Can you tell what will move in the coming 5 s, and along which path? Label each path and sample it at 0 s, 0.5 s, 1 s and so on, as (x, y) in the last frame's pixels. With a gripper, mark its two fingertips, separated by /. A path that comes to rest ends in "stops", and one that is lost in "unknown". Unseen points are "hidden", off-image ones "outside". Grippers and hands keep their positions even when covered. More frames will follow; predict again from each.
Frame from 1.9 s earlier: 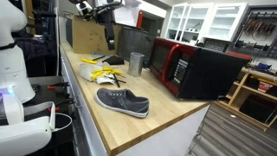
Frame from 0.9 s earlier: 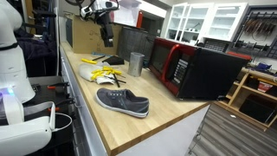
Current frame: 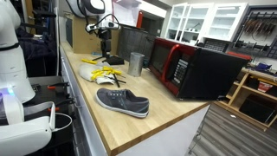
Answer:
gripper: (108, 58)/(104, 57) (112, 64)/(110, 62) (114, 65)/(113, 64) (109, 66)/(109, 66) (112, 66)/(113, 67) (111, 68)/(112, 68) (111, 68)/(111, 68) (111, 68)/(111, 68) (108, 68)/(110, 69) stops

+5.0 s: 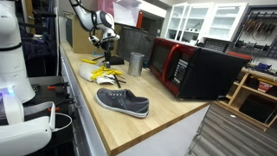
yellow T-handle hex key: (106, 69) (106, 62) (105, 60) (107, 59) (113, 55) (117, 46) (120, 43) (123, 45) (126, 46) (129, 48) (131, 50)
gripper: (109, 68)/(109, 68) (108, 63)/(108, 63) (108, 61)/(108, 60) (110, 61)/(110, 60) (116, 56)/(116, 56) (121, 47)/(122, 47) (124, 44)/(124, 44) (127, 46)/(127, 46) (130, 47)/(130, 47) (132, 49)/(132, 49) (134, 51)/(135, 51)

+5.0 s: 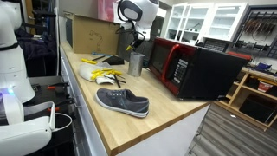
yellow T-handle hex key: (131, 50) (131, 52) (132, 53) stops
gripper: (134, 51)/(135, 51) (134, 54)/(135, 54) (136, 55)/(136, 55) (136, 56)/(140, 53) (138, 52)/(147, 46) (137, 45)/(143, 39) (133, 40)/(134, 36) (136, 40)/(132, 39) (137, 47)/(132, 45) (137, 48)/(132, 46) (134, 52)/(132, 49)

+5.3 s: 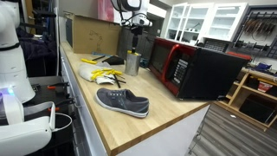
yellow T-handle hex key: (132, 55) (132, 55) (132, 55) (133, 55) (135, 49) (137, 41) (134, 35) (128, 34) (121, 37) (116, 41) (112, 44)
gripper: (134, 53)/(134, 50) (134, 54)/(135, 51) (135, 54)/(136, 52) (135, 53)/(135, 53) (138, 48)/(138, 47) (139, 37)/(138, 37) (136, 32)/(135, 32) (130, 30)/(128, 30) (121, 34)/(119, 33) (118, 39)/(117, 38) (114, 42)/(113, 41)

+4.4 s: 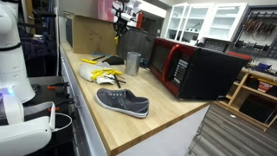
yellow T-handle hex key: (116, 41) (112, 44) (109, 47) (108, 49) (110, 50) (109, 50) (108, 51) (108, 51) (109, 52) (110, 52) (111, 53)
gripper: (119, 38)/(117, 37) (115, 41)/(114, 40) (111, 45)/(111, 44) (110, 47)/(110, 47) (112, 47)/(112, 47) (111, 47)/(112, 47) (110, 49)/(110, 48) (110, 49)/(111, 49) (110, 49)/(111, 49) (112, 50)/(113, 50) (114, 51)/(115, 51)

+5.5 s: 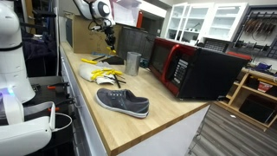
yellow T-handle hex key: (110, 52) (108, 48) (107, 48) (108, 49) (108, 50) stops
gripper: (113, 50)/(113, 49) (110, 45)/(111, 44) (109, 46)/(109, 45) (111, 46)/(111, 45) (110, 46)/(110, 46) (110, 48)/(110, 48) stops

